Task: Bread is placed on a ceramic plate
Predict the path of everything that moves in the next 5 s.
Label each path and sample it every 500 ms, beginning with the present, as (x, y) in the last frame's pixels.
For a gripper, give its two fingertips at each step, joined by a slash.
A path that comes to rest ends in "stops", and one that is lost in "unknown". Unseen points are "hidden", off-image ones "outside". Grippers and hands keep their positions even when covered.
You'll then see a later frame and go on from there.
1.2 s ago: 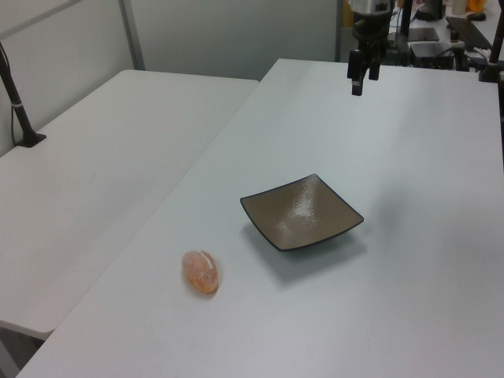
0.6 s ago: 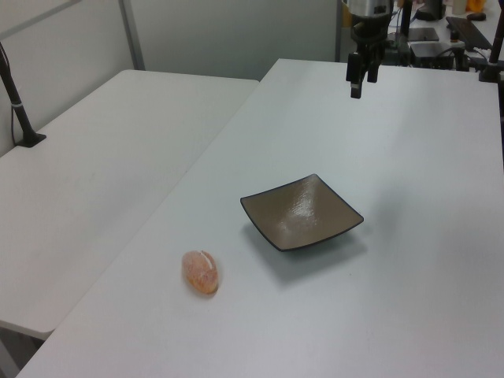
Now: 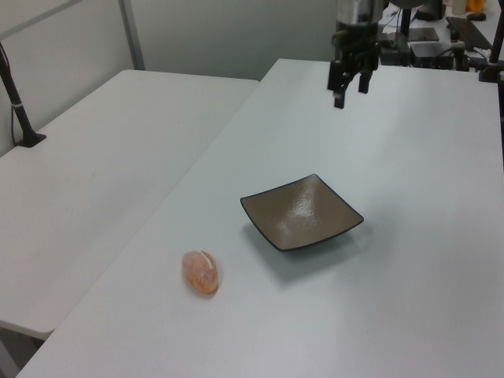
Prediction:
bread roll: (200, 272) (200, 272) (200, 272) (200, 272) (200, 272) (200, 272) (201, 272) (199, 267) (198, 241) (242, 210) (285, 204)
gripper: (362, 94)/(340, 107) (312, 140)/(282, 150) (266, 193)/(232, 199) (242, 225)/(208, 229) (226, 241)/(192, 244) (221, 257)/(189, 263) (218, 267)/(192, 274) (209, 273)/(198, 277) (206, 243)/(195, 246) (247, 210)/(236, 214) (301, 196)/(292, 201)

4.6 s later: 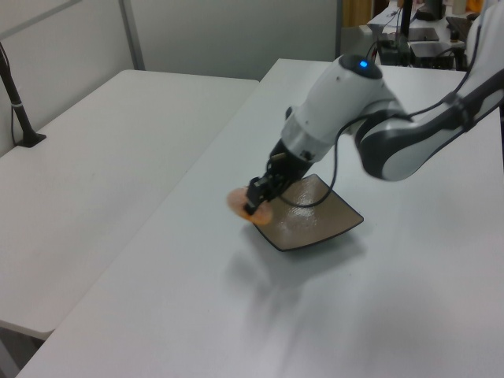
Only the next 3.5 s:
bread roll: (250, 206) (291, 204) (302, 216) stops
gripper: (257, 207)/(247, 211) (305, 200)/(295, 205) (316, 212)/(297, 225) (317, 201)/(293, 217) (352, 162)/(337, 183) (373, 122)/(363, 143) (374, 100)/(359, 117) (374, 91)/(358, 106)

